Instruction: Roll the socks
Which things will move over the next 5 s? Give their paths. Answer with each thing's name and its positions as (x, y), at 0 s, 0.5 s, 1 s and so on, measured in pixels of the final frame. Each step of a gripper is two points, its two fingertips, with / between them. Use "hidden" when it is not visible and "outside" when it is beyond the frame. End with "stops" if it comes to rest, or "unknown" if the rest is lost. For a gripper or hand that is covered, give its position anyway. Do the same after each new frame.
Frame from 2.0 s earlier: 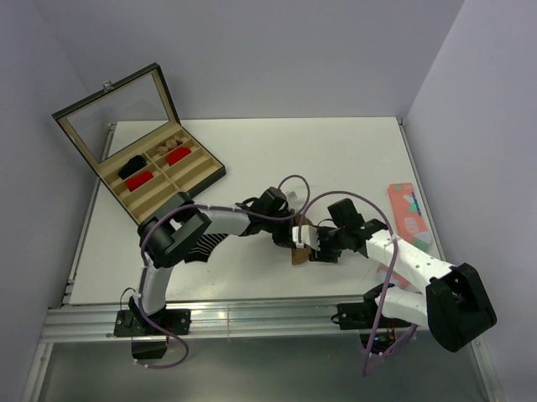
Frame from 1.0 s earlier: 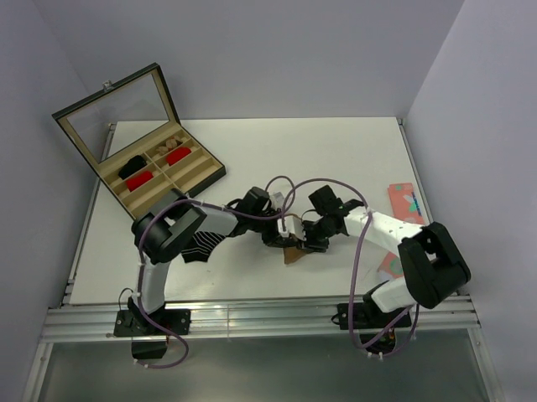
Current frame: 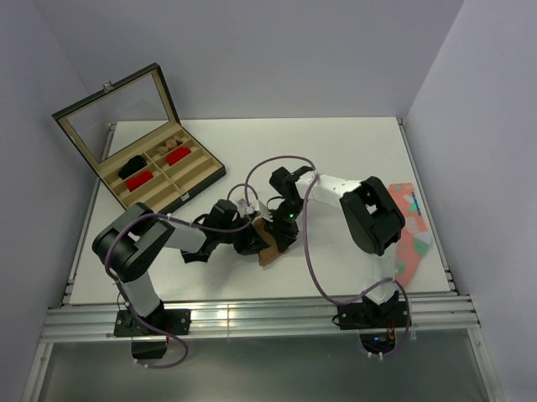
robot's left gripper: (269, 249)/(269, 249) (267, 249)/(267, 249) (254, 254)/(257, 252) (242, 253)/(246, 251) (255, 240)/(261, 243) (263, 247)/(270, 252) (268, 245)/(275, 250) (266, 240)/(275, 246) (267, 238)/(275, 244) (268, 233)/(276, 240) (270, 241)/(278, 247)

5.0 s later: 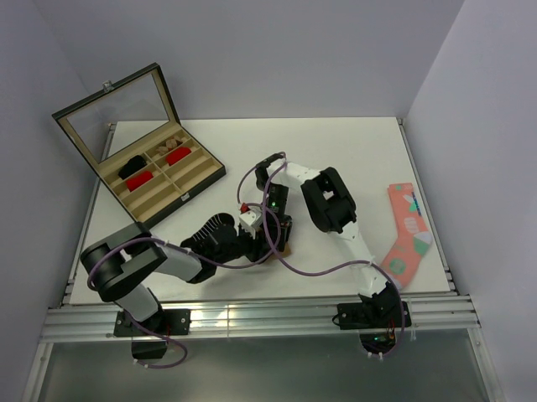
brown sock: (276, 247) (276, 247) (277, 247) (280, 247) (281, 245) (283, 244) (286, 243) (290, 242) (292, 243) (292, 244) (289, 247)
robot's left gripper: (270, 241)/(278, 248) (272, 243)/(279, 249) (273, 244)/(277, 247) (279, 246)/(281, 248) (281, 245)/(284, 247) (282, 244)/(284, 244) (284, 243)/(286, 243) (288, 243)/(290, 243) stops
robot's right gripper: (282, 251)/(284, 249) (282, 251)/(284, 249) (282, 252)/(284, 250) (286, 253)/(289, 251) (288, 250)/(293, 246) (285, 235)/(291, 229) (303, 226)/(307, 217) (307, 242)/(307, 228) (305, 254)/(303, 238) (303, 254)/(300, 239) (298, 252)/(296, 243)

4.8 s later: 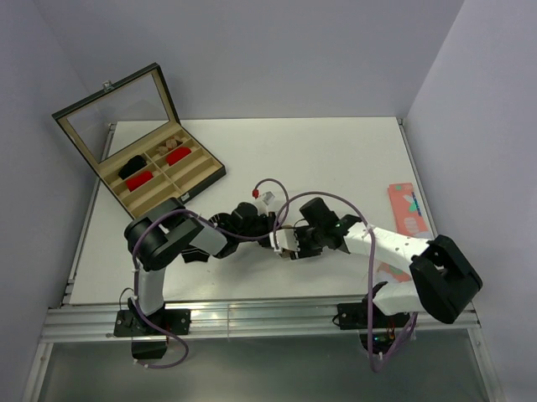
brown sock: (291, 245) (286, 251) (282, 252) (280, 252) (279, 251) (280, 250) (281, 250) (283, 250) (286, 248) (290, 246) (291, 245)
robot's left gripper: (290, 245)/(291, 244) (283, 251)/(284, 251) (273, 251)/(277, 250) (256, 252)/(263, 252) (250, 248)/(257, 250) (270, 237)/(278, 242) (270, 242)/(278, 247) (279, 244)/(279, 244) (283, 242)/(283, 242) (288, 238)/(288, 238) (290, 237)/(290, 237)
robot's right gripper: (300, 251)/(297, 240) (293, 254)/(291, 247) (290, 255)/(288, 250) (287, 254)/(287, 250) (287, 253)/(287, 249) (286, 251)/(287, 248) (286, 251)/(288, 247) (288, 251)/(290, 247) (291, 249)/(295, 243) (294, 244)/(299, 237) (295, 243)/(298, 241)

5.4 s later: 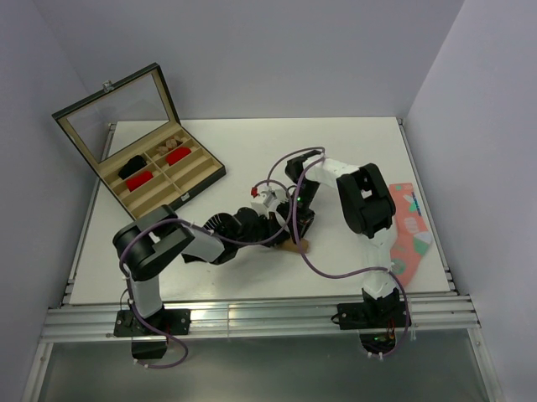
brown sock: (292, 245) (288, 243) (284, 241) (283, 240) (283, 239) (281, 239) (282, 242) (282, 243) (283, 244) (282, 246) (267, 218)
robot's left gripper: (287, 235)/(289, 236) (268, 237)/(276, 237) (263, 247)/(275, 243) (273, 250)/(283, 242) (277, 247)/(284, 236) (277, 246)/(283, 236) (276, 246)/(282, 237) (276, 246)/(282, 237) (280, 242)/(281, 241) (281, 244)/(282, 241) (268, 234)/(270, 232)
robot's right gripper: (295, 243)/(297, 241) (290, 243)/(293, 242) (288, 241)/(291, 240) (287, 240)/(290, 240) (286, 240)/(288, 240) (285, 240)/(287, 241) (284, 241)/(285, 241) (285, 245)/(287, 246) (286, 246)/(287, 246) (287, 242)/(292, 241) (299, 227)/(305, 224)

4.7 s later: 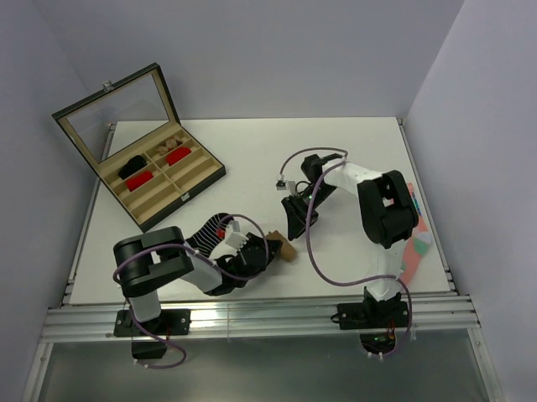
brown sock: (281, 246) (260, 204) (229, 153) (198, 146) (200, 161) (202, 168) stops
robot's left gripper: (278, 243)/(280, 241) (264, 221)/(267, 219) (229, 151)/(232, 151) (198, 141)/(201, 142) (201, 157)/(204, 159) (203, 164)/(206, 165) (205, 165)/(208, 166) (203, 167)/(206, 168) (204, 168)/(207, 169) (206, 172)/(209, 174) (206, 172)/(209, 173)
robot's right gripper: (289, 239)/(295, 237) (304, 221)/(311, 218) (310, 204)/(317, 200) (312, 201)/(319, 196) (312, 202)/(318, 197) (313, 202)/(318, 198) (313, 205)/(318, 201) stops

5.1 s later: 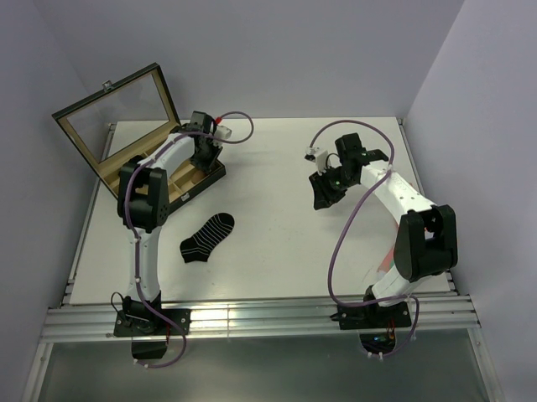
robot's left gripper: (206, 171)/(210, 173) (205, 170)/(211, 173) (203, 166)/(212, 170) (204, 165)/(212, 169) (206, 167)/(213, 170) (203, 157)/(212, 160) (184, 147)/(194, 147) (151, 155)/(164, 150) (156, 164)/(168, 159) (152, 170)/(163, 165) (152, 170)/(163, 165)
robot's right gripper: (315, 207)/(320, 204) (315, 207)/(320, 204) (316, 207)/(320, 203) (316, 208)/(321, 203) (316, 208)/(321, 204) (316, 208)/(321, 204) (300, 212)/(305, 207) (248, 233)/(250, 225) (220, 255)/(221, 248) (193, 263)/(194, 255) (193, 261)/(194, 254)

